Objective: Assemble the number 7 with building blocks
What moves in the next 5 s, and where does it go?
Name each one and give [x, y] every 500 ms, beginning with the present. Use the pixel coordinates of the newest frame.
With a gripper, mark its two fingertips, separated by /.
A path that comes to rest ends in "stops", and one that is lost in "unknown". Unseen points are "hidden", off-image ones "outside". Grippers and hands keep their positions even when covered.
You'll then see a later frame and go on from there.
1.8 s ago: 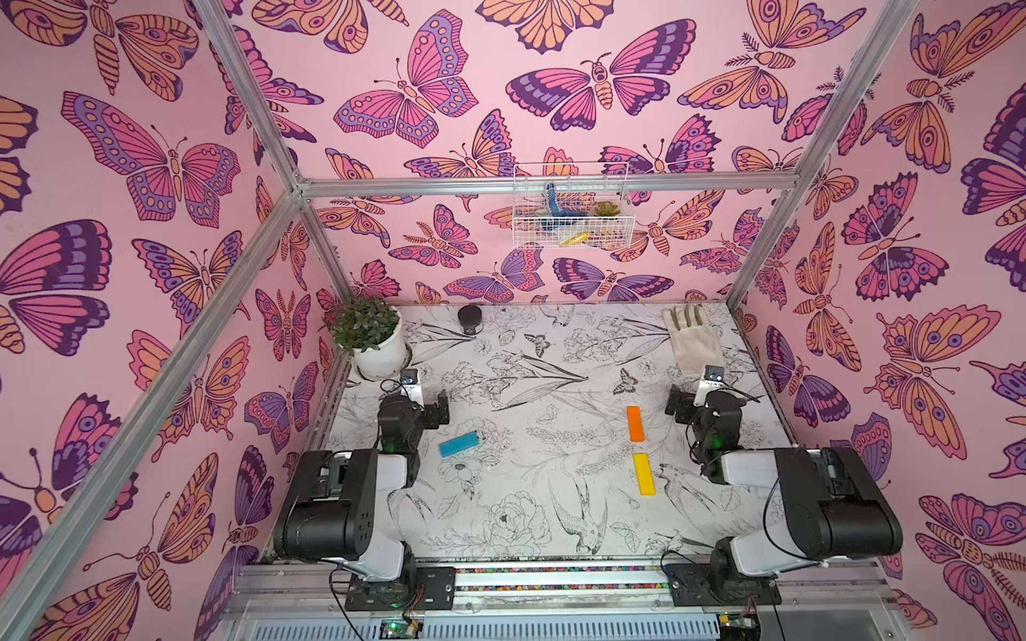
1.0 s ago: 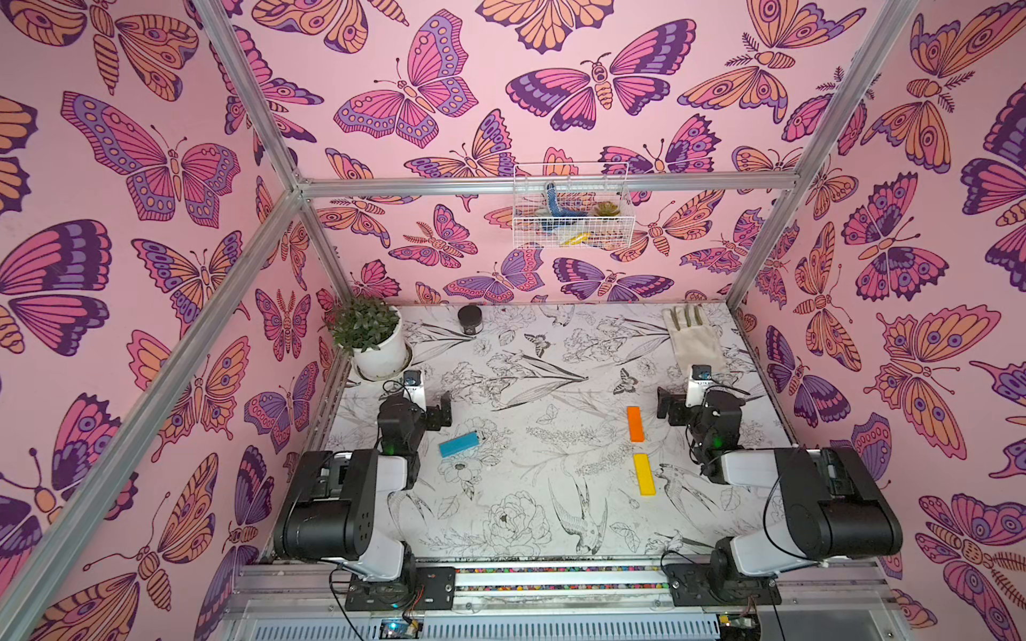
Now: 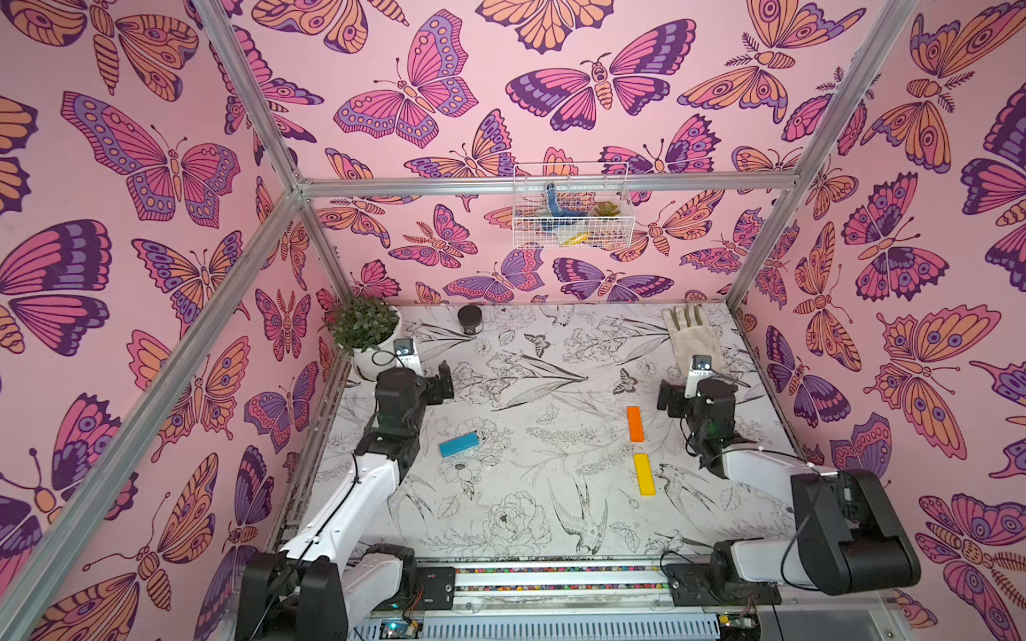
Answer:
blue block: [459, 444] [459, 445] [460, 445] [462, 445] [466, 442] [482, 427] [506, 404] [529, 381] [570, 386] [615, 398] [651, 407]
orange block: [635, 423] [635, 423] [635, 423] [635, 423] [635, 423] [635, 423] [635, 423] [635, 423] [644, 428] [656, 435] [672, 446]
robot's left gripper: [401, 367]/[444, 364] [418, 414]/[458, 404] [436, 440]/[475, 430] [442, 447]/[480, 435] [449, 442]/[486, 430] [461, 427]/[498, 420] [488, 404]/[523, 399] [519, 377]/[551, 373] [519, 378]/[554, 375] [525, 382]/[559, 380] [522, 385]/[556, 385]

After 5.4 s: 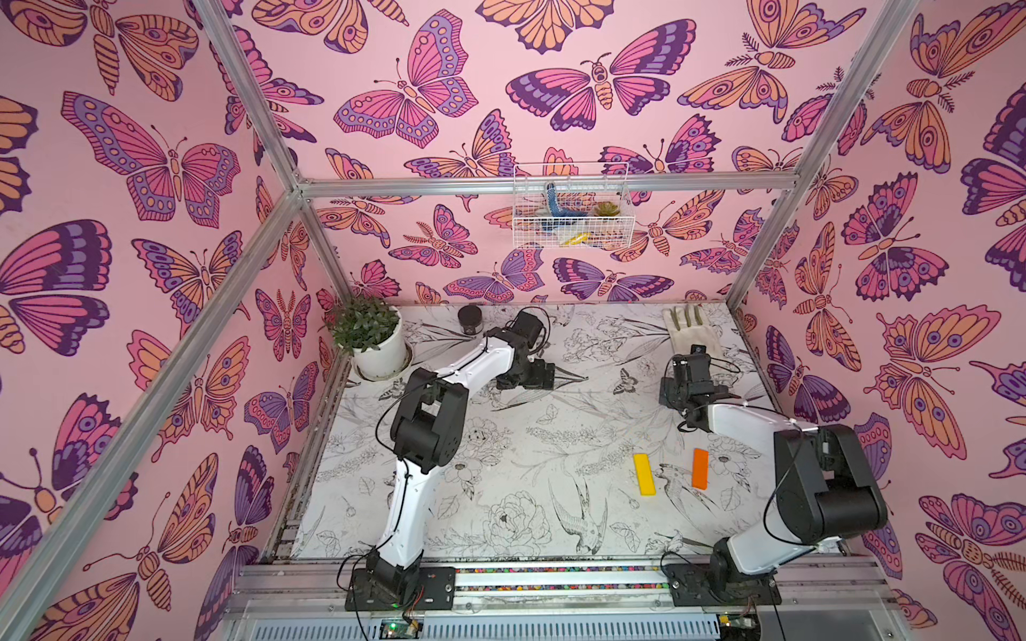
blue block: hidden [694, 410] [694, 410] [694, 410] [698, 406] [687, 403] [630, 397] [564, 394] [556, 409] stops
robot's left gripper: [516, 386]/[552, 386] [423, 384]/[459, 372] [425, 394]/[459, 383] [425, 393]/[458, 381] [424, 394]/[457, 381] [422, 396]/[454, 382] [422, 397]/[452, 382] stops
robot's right gripper: [672, 388]/[713, 394] [684, 381]/[727, 391] [695, 404]/[738, 414] [680, 417]/[714, 428] [684, 407]/[713, 418] [685, 408]/[696, 412] [613, 401]/[622, 398] [577, 395]/[582, 387] [558, 420]/[560, 410] [559, 413]/[559, 404] [559, 410]/[560, 393]

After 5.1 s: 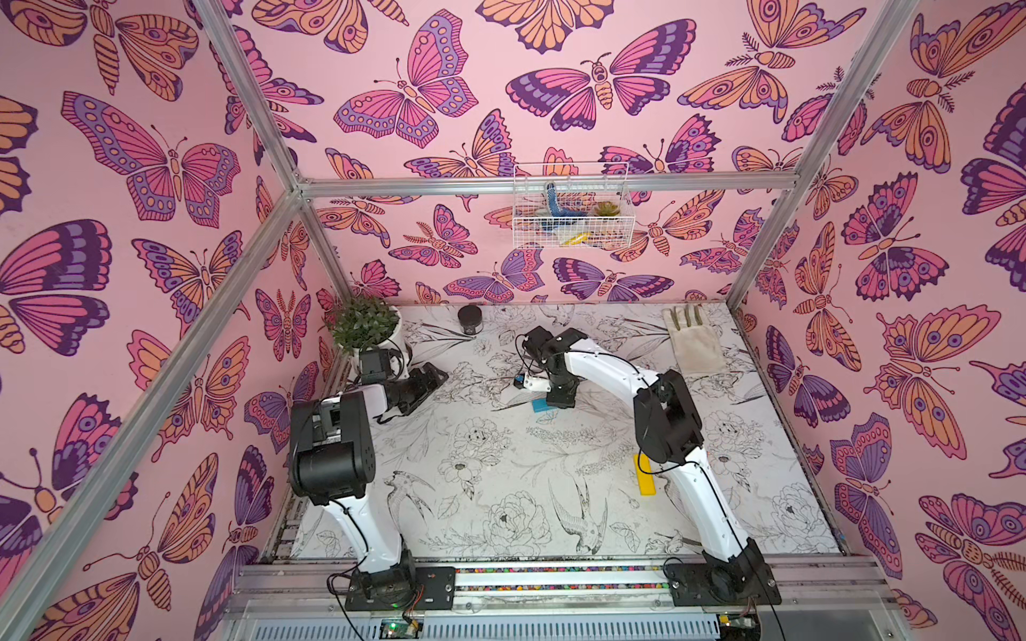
yellow block: [644, 474] [644, 474] [644, 474] [641, 474] [640, 474] [640, 474] [634, 470] [609, 451] [583, 432] [569, 420] [571, 420]
robot's right gripper: [562, 407]/[564, 388] [606, 408]/[626, 398] [632, 467]/[659, 463] [621, 455]/[622, 455] [611, 450]/[623, 449] [630, 479]/[654, 477] [631, 478]/[642, 478] [596, 449]/[608, 448] [564, 425]/[575, 425] stops

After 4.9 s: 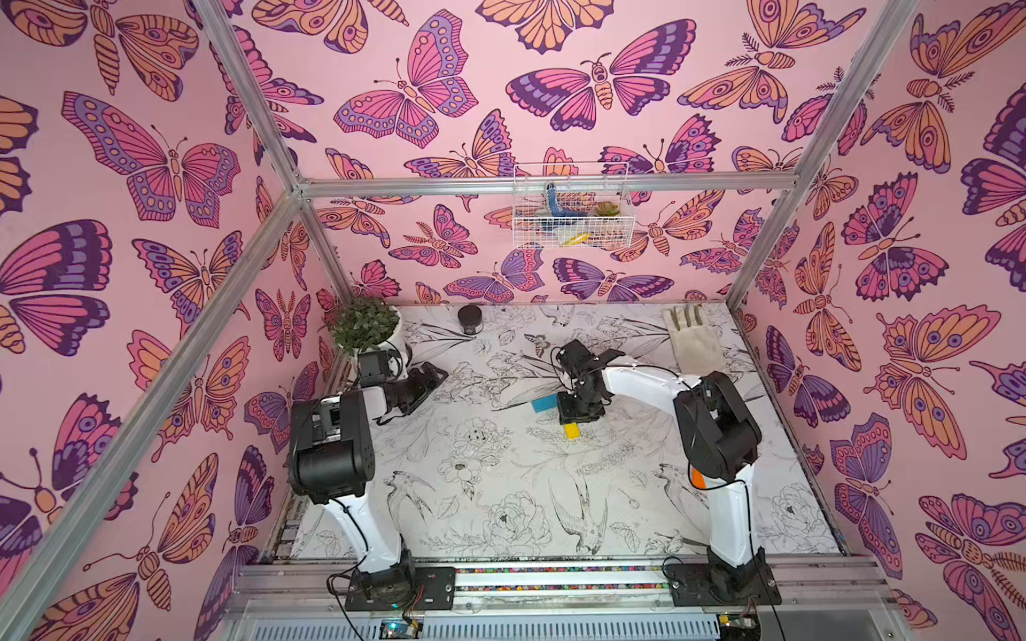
robot's right gripper: [561, 422]/[576, 421] [564, 421]/[576, 420] [562, 421]/[578, 420] [563, 418]/[585, 417] [572, 423]/[591, 421] [569, 425]/[582, 423] [563, 423]/[576, 422] [558, 424]/[580, 422] [624, 407]/[647, 409] [679, 454]/[702, 461] [691, 462]/[713, 472]

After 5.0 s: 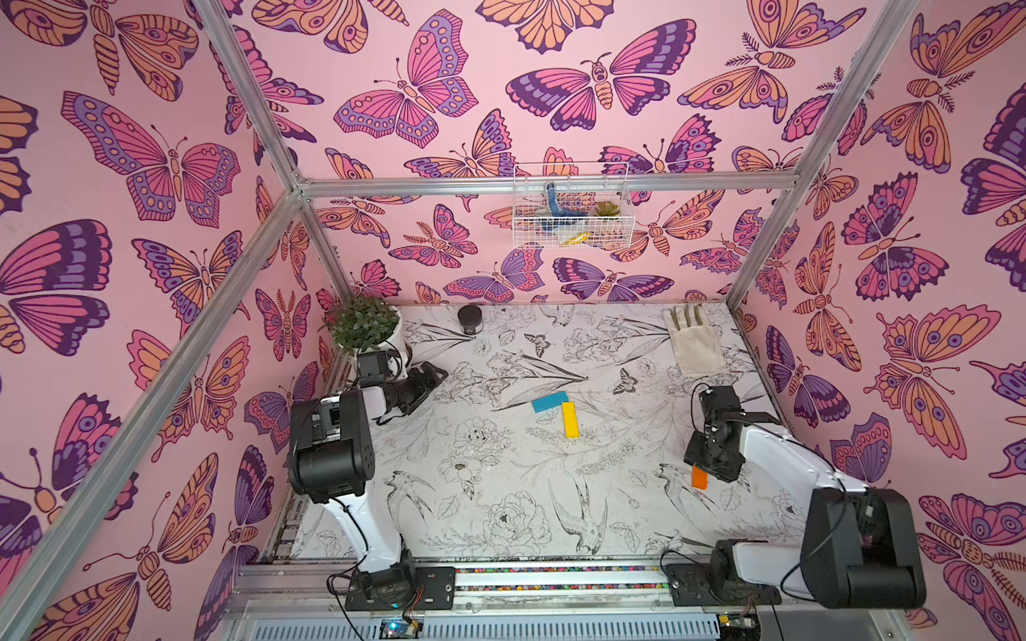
orange block: [699, 468] [675, 466] [624, 464] [578, 461] [575, 463] [576, 462] [577, 459] stops
robot's right gripper: [691, 462]/[713, 472] [683, 465]/[694, 470] [606, 465]/[618, 466] [573, 464]/[585, 465] [567, 467]/[579, 467] [570, 466]/[582, 465] [572, 461]/[583, 461] [567, 459]/[578, 458] [558, 458]/[580, 457] [586, 422]/[611, 424] [575, 463]/[599, 461]

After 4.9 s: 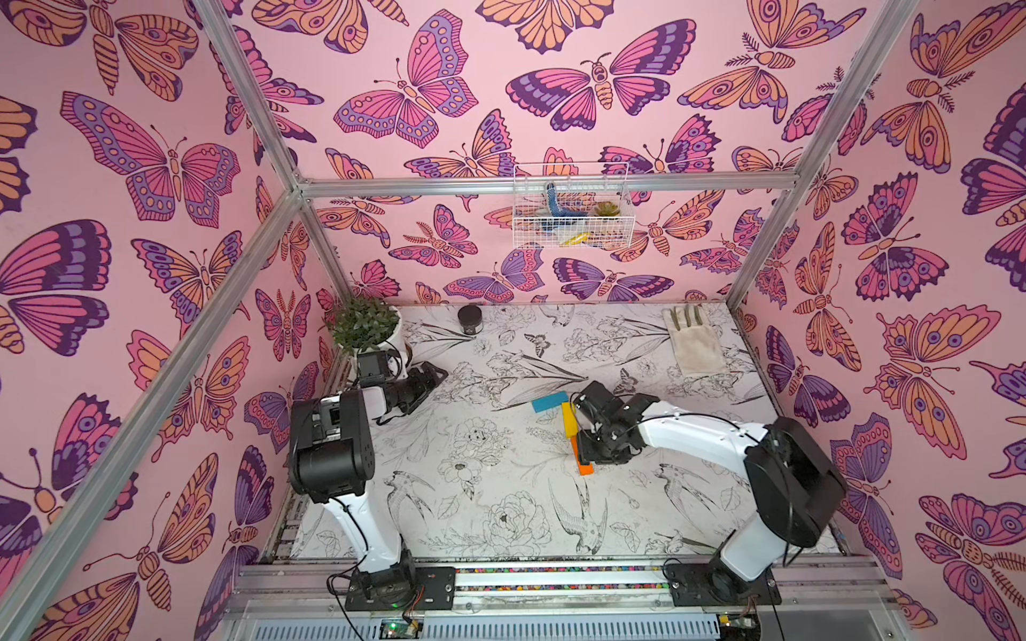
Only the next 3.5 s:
robot's left gripper: [428, 394]/[447, 374] [428, 394]/[447, 373] [428, 394]/[448, 373] [428, 393]/[448, 373] [403, 393]/[432, 378] [401, 398]/[438, 394] stops
robot's right gripper: [579, 458]/[602, 457] [569, 461]/[586, 459] [564, 456]/[581, 455] [564, 455]/[588, 453] [673, 374]/[715, 379] [667, 397]/[705, 400] [664, 388]/[701, 390] [664, 389]/[701, 390]

